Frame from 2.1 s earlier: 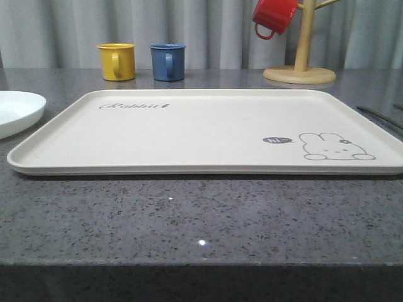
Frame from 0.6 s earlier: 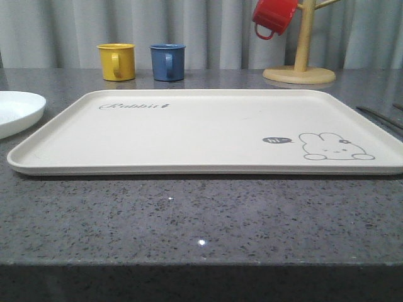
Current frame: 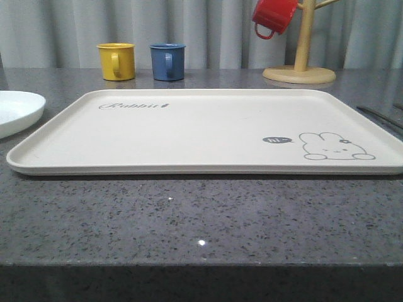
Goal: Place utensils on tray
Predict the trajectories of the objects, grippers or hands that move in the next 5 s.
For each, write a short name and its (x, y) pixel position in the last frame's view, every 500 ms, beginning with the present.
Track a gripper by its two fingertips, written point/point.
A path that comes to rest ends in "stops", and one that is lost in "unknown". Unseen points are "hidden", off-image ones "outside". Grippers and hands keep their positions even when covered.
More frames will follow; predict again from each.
white round plate: (19, 113) (19, 113) (19, 113) (19, 113) (19, 113) (19, 113) (15, 109) (15, 81) (65, 52) (111, 97) (135, 113)
left gripper: outside outside outside outside outside outside outside outside (83, 52)/(65, 47) (151, 98)/(131, 93) (177, 113)/(157, 109)

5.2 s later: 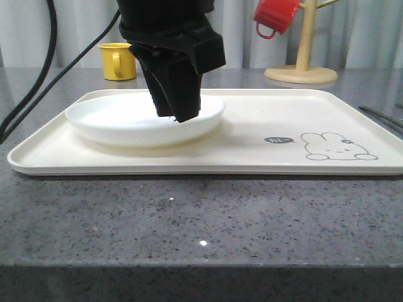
left gripper: (188, 120)/(167, 115) (185, 107)/(157, 97) (159, 76)/(142, 76) outside outside outside outside outside outside outside outside

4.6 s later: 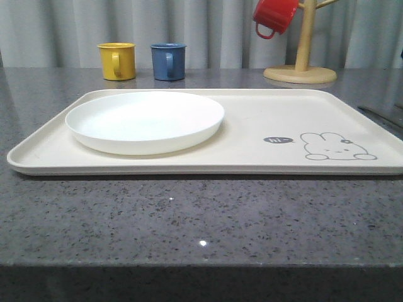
metal fork: (383, 118) (383, 118) (383, 118) (383, 118) (383, 119) (383, 83) (330, 82) (272, 97) (257, 125) (255, 133) (254, 134)
right gripper: outside outside (381, 119)/(402, 119) (378, 124)/(402, 125) (385, 127)/(398, 128) (394, 92)/(401, 93) (327, 85)/(335, 86) (254, 93)/(263, 93) (245, 119)/(254, 120) (240, 123)/(260, 125) (261, 72)/(285, 74)

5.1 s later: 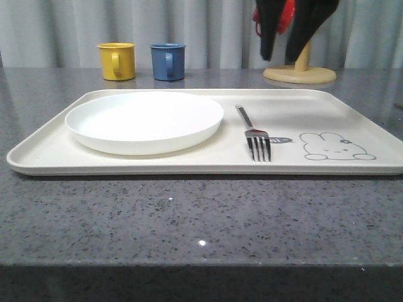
pair of metal chopsticks: (399, 106) (399, 106) (399, 106) (399, 106) (401, 105) hidden (358, 84) (316, 123) (312, 128) (311, 132) (311, 135)
right gripper: (266, 60)/(290, 62) outside outside outside outside outside (346, 81)/(361, 83) (306, 121)/(321, 123) (302, 126)/(317, 127) (302, 118)/(318, 119) (303, 112)/(319, 113)

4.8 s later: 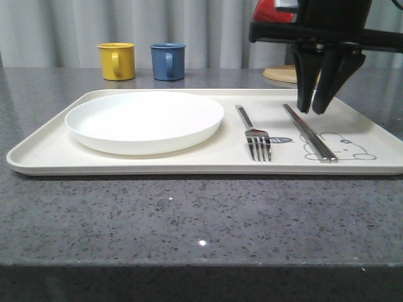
metal spoon: hidden hidden hidden hidden hidden hidden (376, 108) (367, 135) stops
right gripper: (303, 112)/(319, 113) outside outside outside outside outside (358, 104)/(369, 105) (348, 129)/(361, 130) (346, 97)/(366, 99) (360, 8)/(379, 11) outside

